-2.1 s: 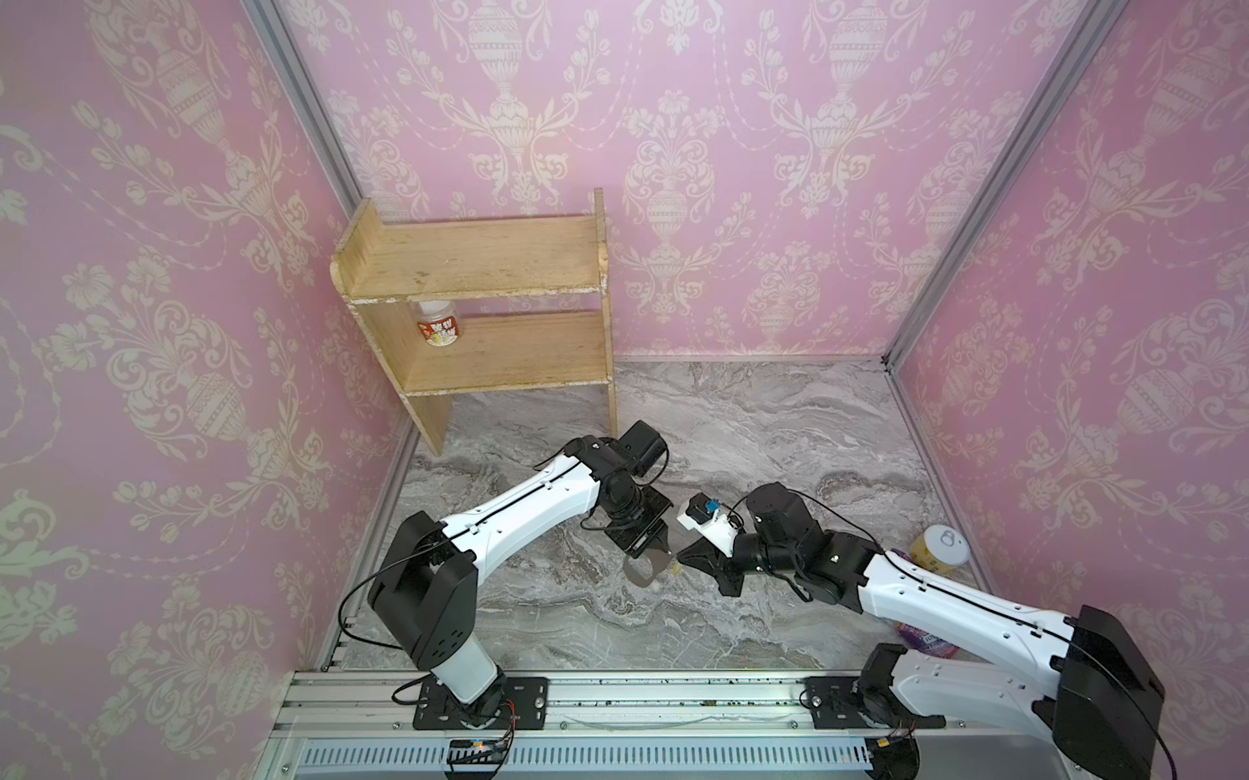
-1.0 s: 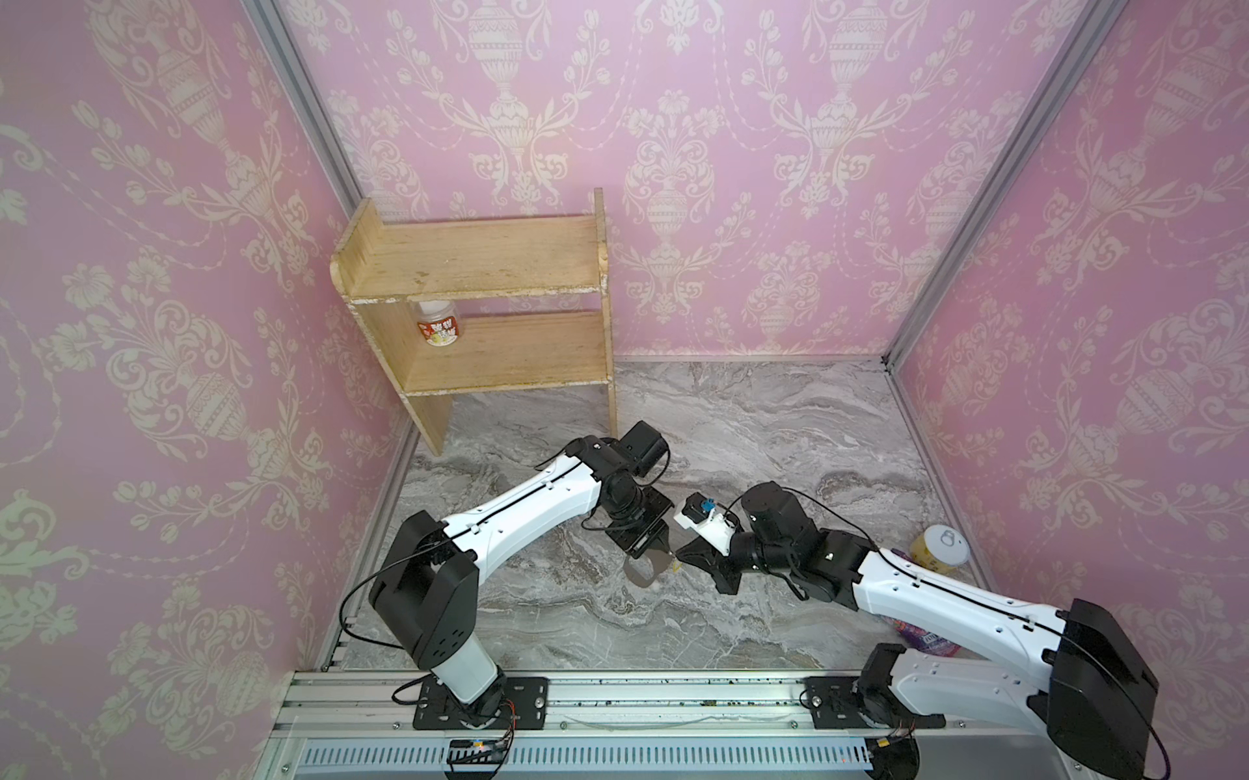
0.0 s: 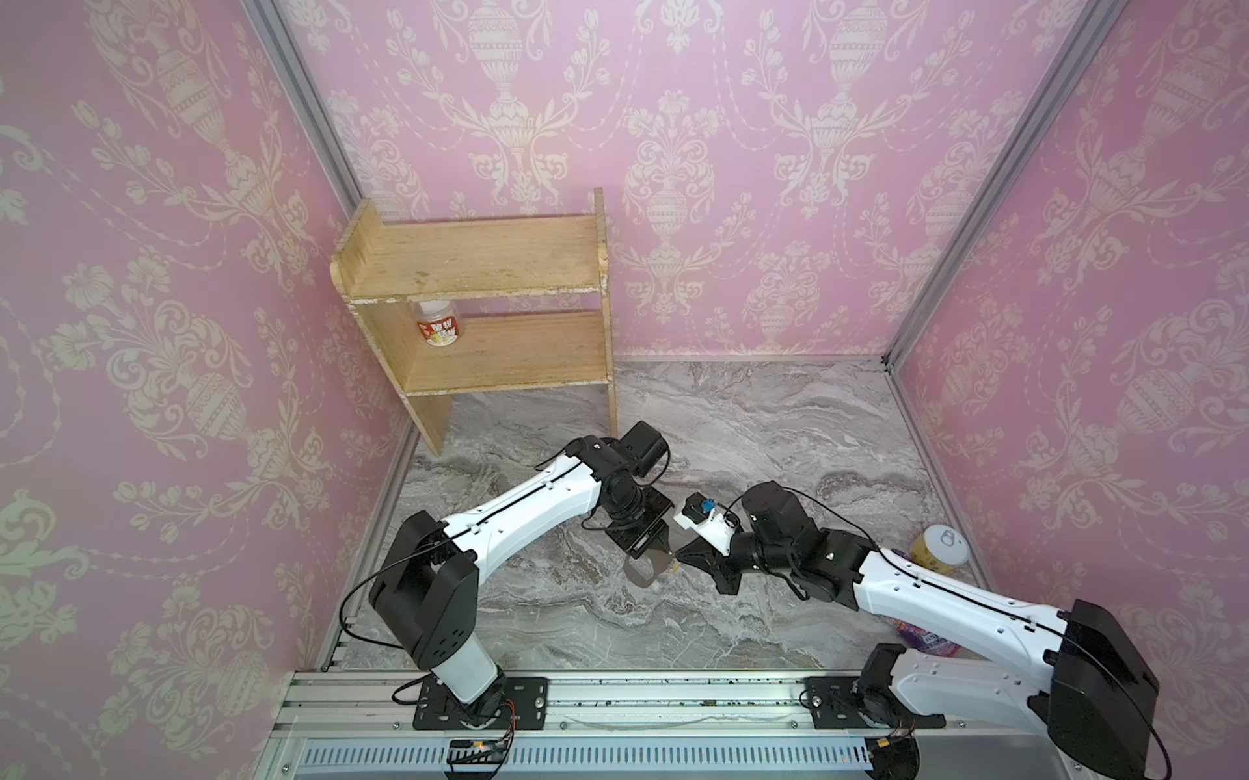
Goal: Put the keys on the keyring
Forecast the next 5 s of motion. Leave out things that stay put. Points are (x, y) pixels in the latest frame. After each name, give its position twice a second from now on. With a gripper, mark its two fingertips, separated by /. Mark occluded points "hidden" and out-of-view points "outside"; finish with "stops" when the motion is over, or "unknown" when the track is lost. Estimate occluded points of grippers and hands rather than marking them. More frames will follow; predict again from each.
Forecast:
metal keyring plate with small rings: (648, 562) (648, 562) (648, 562) (650, 562) (632, 558) (627, 556) (622, 556) (614, 553) (607, 550) stops
key with yellow tag: (677, 562) (677, 561) (677, 560) (681, 562) (708, 595) (712, 603) (714, 608) (714, 610) (714, 612) (714, 614) (712, 601)
robot's left gripper: (667, 550)/(667, 549) (667, 550)/(667, 549) (668, 548)/(668, 547) (667, 548)/(668, 548) (652, 548)/(652, 548) (648, 545)/(648, 545) (641, 556)/(641, 556) (632, 561)/(632, 561) (619, 560)/(619, 559) stops
robot's right gripper: (677, 557)/(677, 557) (676, 557)/(676, 557) (676, 556)/(676, 556) (684, 550)/(684, 550) (700, 579)/(700, 578) (703, 575)/(735, 561) (695, 589)/(730, 569) (681, 629)/(697, 602) (688, 592)/(704, 557) (708, 604)/(723, 568) (708, 581)/(725, 548)

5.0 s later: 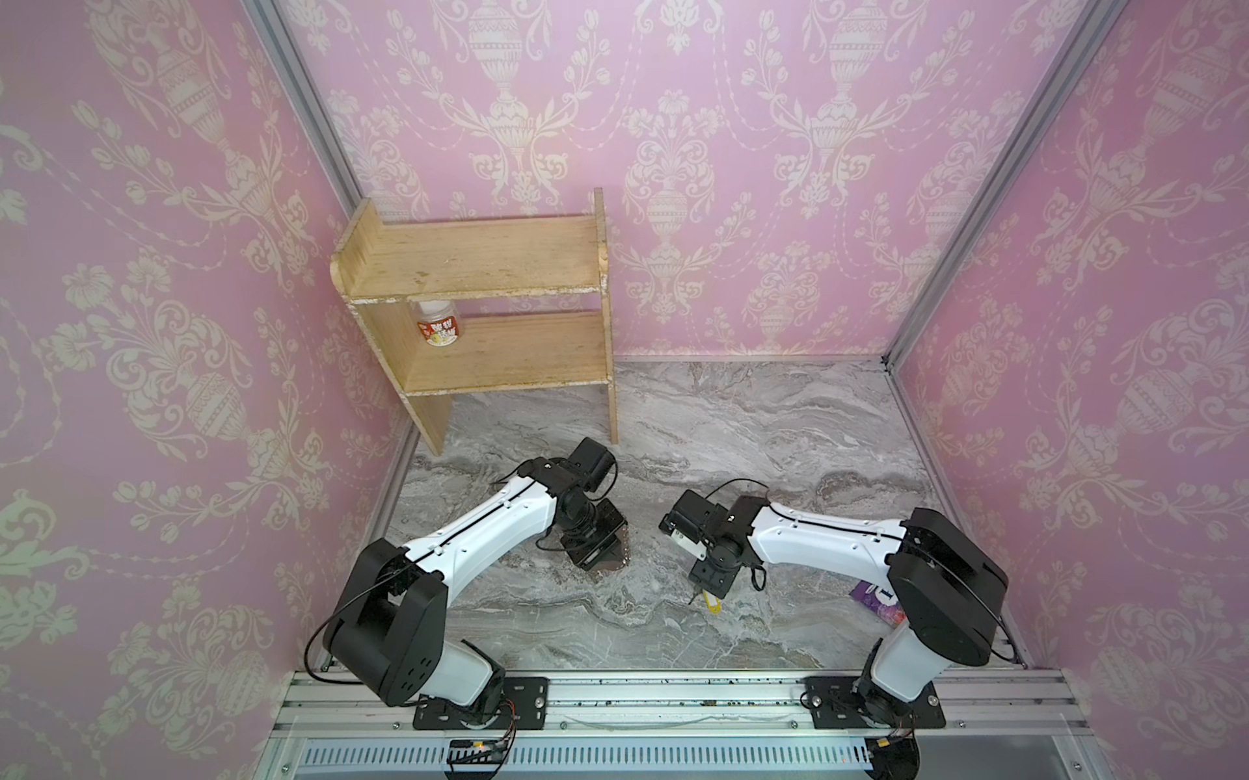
metal keyring plate with small rings: (605, 550) (605, 550) (605, 550) (605, 550) (605, 550) (605, 550) (605, 550) (606, 546) (620, 539) (640, 533) (648, 535)
key with yellow tag: (712, 601) (708, 575) (708, 575) (708, 575) (708, 575) (708, 576) (710, 575) (708, 555) (700, 546) (692, 553) (687, 553)
robot's left gripper: (621, 557)/(621, 557) (621, 557)/(621, 557) (622, 558)/(622, 557) (621, 558)/(621, 558) (621, 558)/(621, 558) (621, 558)/(621, 558) (620, 558)/(621, 558) (619, 558)/(619, 558) (633, 523)/(634, 523) (655, 512)/(655, 511) (663, 519)/(663, 519)
robot's right gripper: (708, 581)/(725, 548) (716, 560)/(737, 534) (714, 573)/(721, 554) (705, 563)/(706, 550) (712, 570)/(711, 556) (713, 570)/(712, 559) (713, 567)/(713, 566) (702, 534)/(702, 534) (696, 553)/(697, 553) (685, 543)/(685, 543) (675, 528)/(675, 528)

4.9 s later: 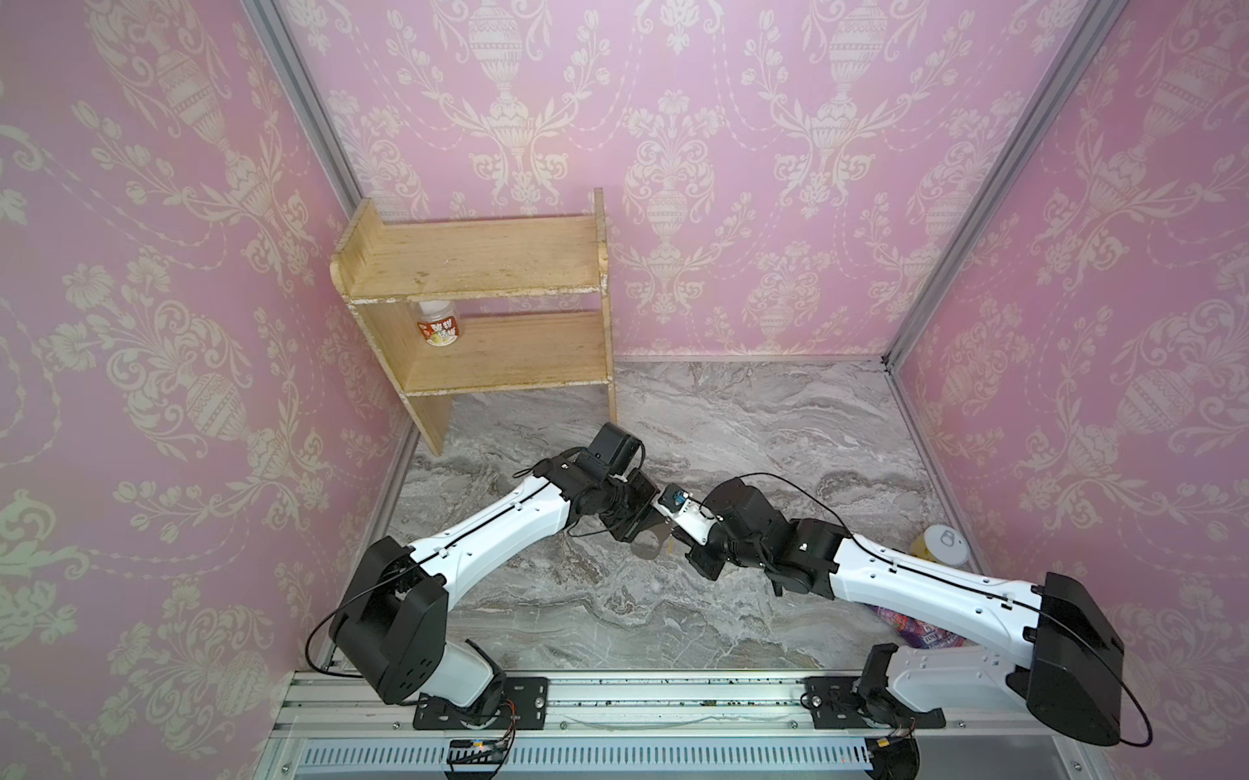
metal keyring plate with small rings: (648, 534) (646, 536) (649, 541) (662, 552) stops
key with yellow tag: (687, 556) (687, 544) (718, 541) (742, 525) (755, 520) (764, 518) stops
robot's left gripper: (663, 518)/(664, 517) (661, 522)/(661, 521) (673, 544)/(673, 543) (680, 559)/(703, 545) (659, 512)/(699, 525) (680, 545)/(697, 574) (699, 534)/(703, 553) (691, 559)/(693, 575) (698, 546)/(700, 560) stops
robot's right gripper: (674, 533)/(674, 533) (683, 525)/(683, 525) (724, 512)/(724, 512) (741, 516)/(741, 515) (755, 510)/(755, 510) (765, 509)/(765, 509) stops

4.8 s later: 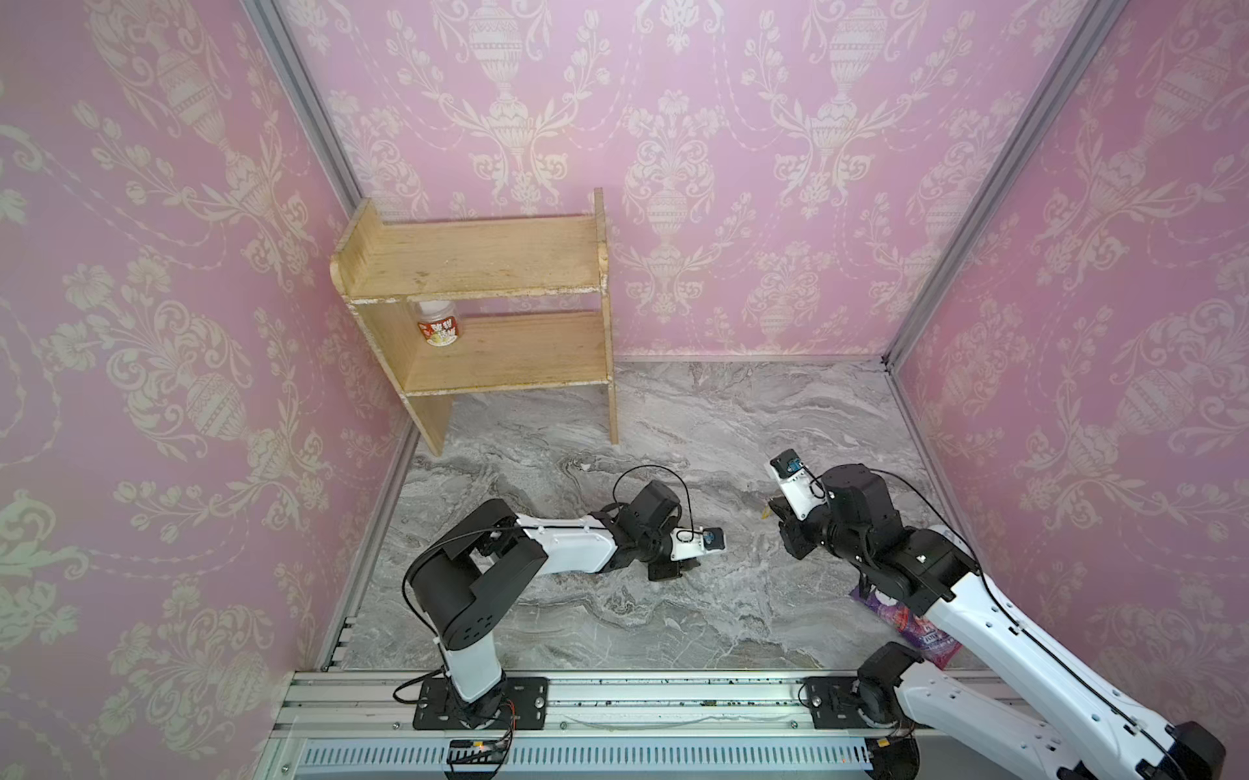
metal keyring plate with small rings: (667, 556) (667, 556) (667, 556) (673, 556) (698, 560) (702, 571) stops
key with yellow tag: (767, 513) (767, 513) (767, 513) (764, 513) (754, 520) (742, 539) (729, 550) (720, 546) stops
robot's left gripper: (696, 551)/(697, 564) (693, 555)/(693, 563) (693, 557)/(693, 560) (696, 555)/(696, 555) (694, 533)/(694, 534) (688, 530)/(688, 531) (689, 533)/(689, 534) stops
robot's right gripper: (771, 503)/(772, 503) (771, 503)/(772, 503) (773, 503)/(773, 502) (769, 502)/(770, 502) (754, 513)/(754, 513) (734, 535)/(734, 534) (734, 533)/(734, 533) (721, 537)/(721, 537) stops

